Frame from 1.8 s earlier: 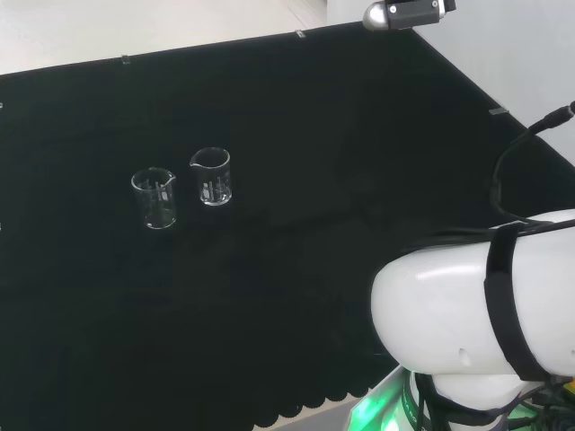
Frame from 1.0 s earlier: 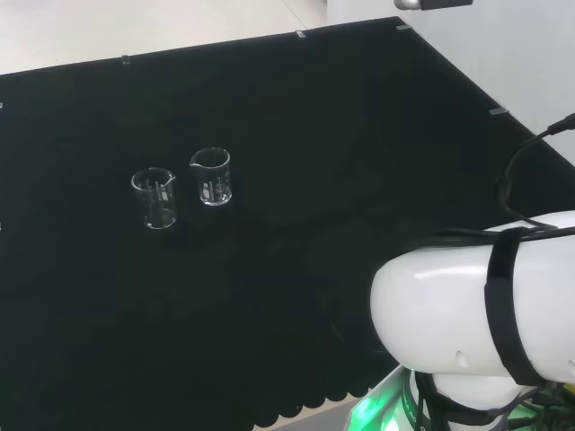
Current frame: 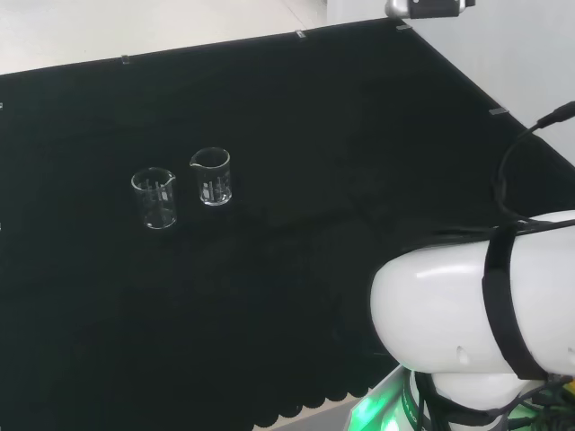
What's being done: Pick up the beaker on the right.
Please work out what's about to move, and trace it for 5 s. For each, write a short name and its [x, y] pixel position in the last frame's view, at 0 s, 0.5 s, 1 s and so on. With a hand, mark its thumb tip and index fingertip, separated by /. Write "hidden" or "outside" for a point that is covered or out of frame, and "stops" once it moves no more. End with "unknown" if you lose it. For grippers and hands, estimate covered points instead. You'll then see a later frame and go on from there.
five-fingered robot hand: outside outside [282, 22]/[295, 0] [277, 47]/[290, 10] [269, 74]/[279, 33] [268, 82]/[275, 40] [259, 97]/[261, 55] [242, 119]/[240, 80] [226, 142]/[218, 105] [223, 145]/[214, 107] [220, 149]/[210, 110]

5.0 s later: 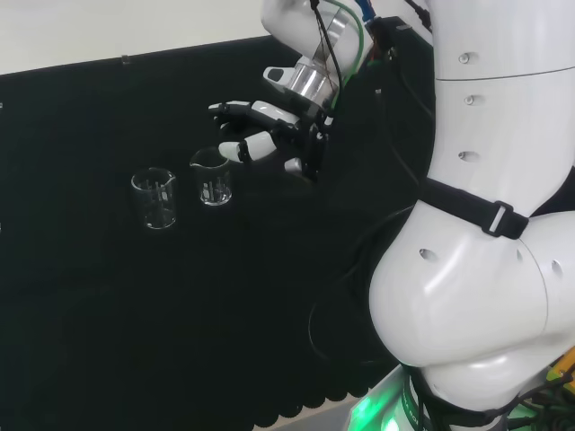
five-fingered robot hand: [220, 149]/[210, 110] [221, 156]/[210, 116] [222, 163]/[210, 122] [222, 169]/[209, 128] [220, 173]/[206, 132] [216, 176]/[201, 137] [214, 177]/[198, 140] [212, 179]/[195, 142] [210, 181]/[194, 145] stops

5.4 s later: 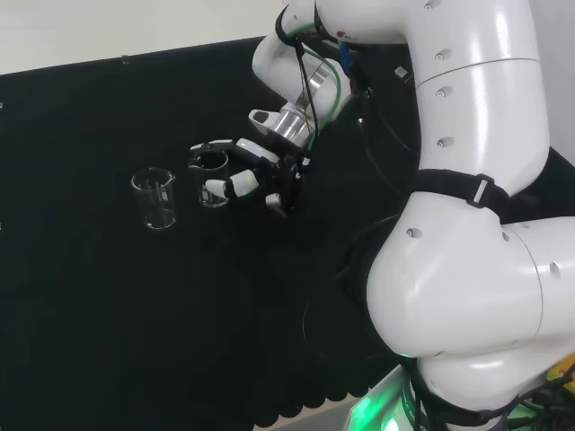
clear glass beaker: [211, 179] [210, 180] [210, 181] [211, 182] [212, 180] [210, 173] [212, 170] [213, 168] [214, 165] stops
five-fingered robot hand: [207, 185]/[191, 151] [205, 186]/[191, 156] [203, 187]/[193, 161] [201, 190]/[199, 163] [201, 190]/[201, 162] [203, 186]/[198, 156] [205, 183]/[198, 153] [207, 180]/[199, 150] [209, 178]/[200, 148] stops

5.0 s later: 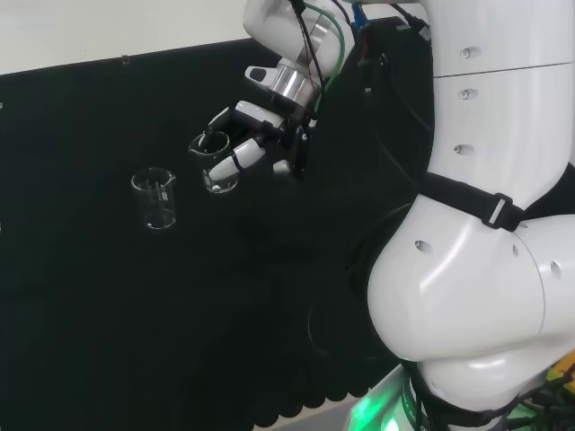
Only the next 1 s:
clear glass beaker: [215, 163] [215, 165] [213, 151]

